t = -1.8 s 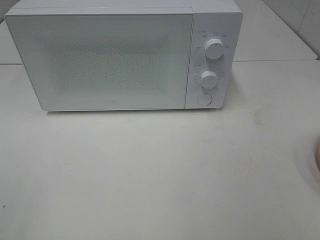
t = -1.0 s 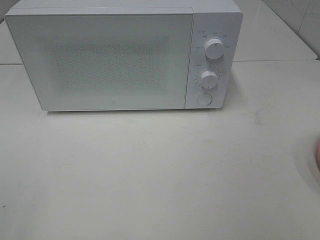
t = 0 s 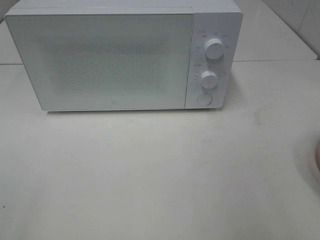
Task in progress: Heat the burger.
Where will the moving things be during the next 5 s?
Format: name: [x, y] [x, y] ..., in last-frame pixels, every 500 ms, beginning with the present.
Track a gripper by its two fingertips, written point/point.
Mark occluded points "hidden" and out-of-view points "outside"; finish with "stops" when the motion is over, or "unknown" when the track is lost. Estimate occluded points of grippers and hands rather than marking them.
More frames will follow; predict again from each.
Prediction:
black robot gripper: outside outside [303, 74]/[306, 72] [270, 81]/[274, 79] [238, 89]/[242, 86] [219, 104]/[223, 102] [211, 111]/[215, 110] [217, 106]/[219, 109] [222, 115]/[223, 118] [221, 121]/[221, 124] [211, 117]/[211, 120]

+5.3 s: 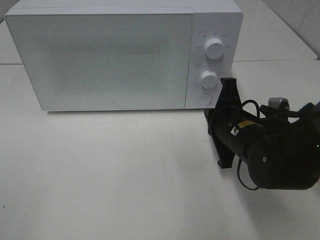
white microwave door: [106, 62] [106, 62] [106, 62] [106, 62] [104, 65] [96, 80] [88, 95] [61, 115] [56, 118] stops
black robot gripper: [206, 110]/[206, 113] [205, 102]/[205, 105] [202, 98]/[203, 101] [202, 97]/[202, 100] [202, 96]/[203, 99] [202, 96]/[203, 99] [202, 95]/[203, 98] [202, 95]/[203, 98] [203, 97]/[204, 100] [204, 104]/[205, 107] [202, 140]/[205, 142]

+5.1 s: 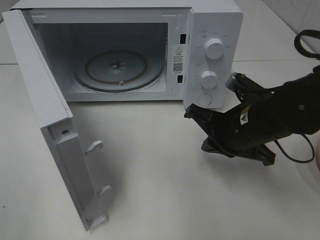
black robot gripper: [202, 148]/[205, 149] [226, 164]/[230, 166] [255, 164]/[260, 163] [278, 157]/[285, 152] [288, 161]/[299, 155] [298, 166]/[312, 157] [306, 171]/[319, 161] [313, 175]/[319, 167] [319, 175]/[319, 169] stops

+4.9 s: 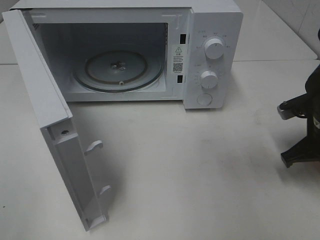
pink plate: hidden hidden hidden [319, 153] [311, 155] [290, 155] [274, 143] [249, 134] [208, 132] [179, 135] [174, 130]
burger with lettuce: hidden hidden hidden hidden hidden [300, 123] [276, 118] [242, 108] [196, 104] [165, 106] [159, 104]
black robot gripper: [319, 174]/[319, 170] [315, 173]/[316, 169] [310, 173]/[312, 168] [302, 174]/[305, 169] [286, 178]/[289, 172] [272, 174]/[275, 166] [264, 154]/[266, 145] [252, 135]/[253, 126] [215, 129]/[216, 120] [192, 129]/[191, 120] [189, 124]/[187, 115]

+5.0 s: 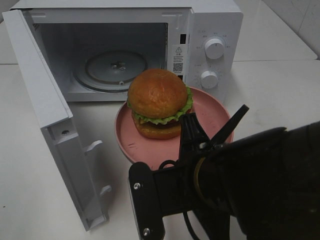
pink plate: [174, 130] [163, 124] [159, 124] [158, 126] [151, 117] [137, 101] [126, 93] [120, 82] [114, 71] [114, 64] [117, 61]
burger with lettuce: [159, 104] [147, 99] [143, 101] [140, 104] [135, 96] [123, 80] [113, 73] [108, 63] [103, 53] [103, 48] [106, 46]
black robot gripper: [189, 124]/[187, 115] [184, 110]/[183, 101] [185, 105]/[184, 97] [188, 104]/[187, 95] [186, 93]/[185, 85] [172, 77]/[170, 69] [155, 69]/[153, 61] [145, 59]/[143, 50] [135, 48]/[133, 40] [130, 43]/[128, 35] [130, 43]/[128, 35]

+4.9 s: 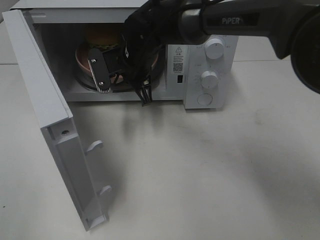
black robot gripper: [129, 43]/[127, 35] [132, 47]/[130, 36] [133, 62]/[130, 37] [139, 79]/[138, 38] [157, 98]/[155, 44] [178, 126]/[177, 48] [207, 140]/[209, 45] [230, 152]/[255, 76] [267, 176]/[310, 105] [301, 180]/[319, 113] outside

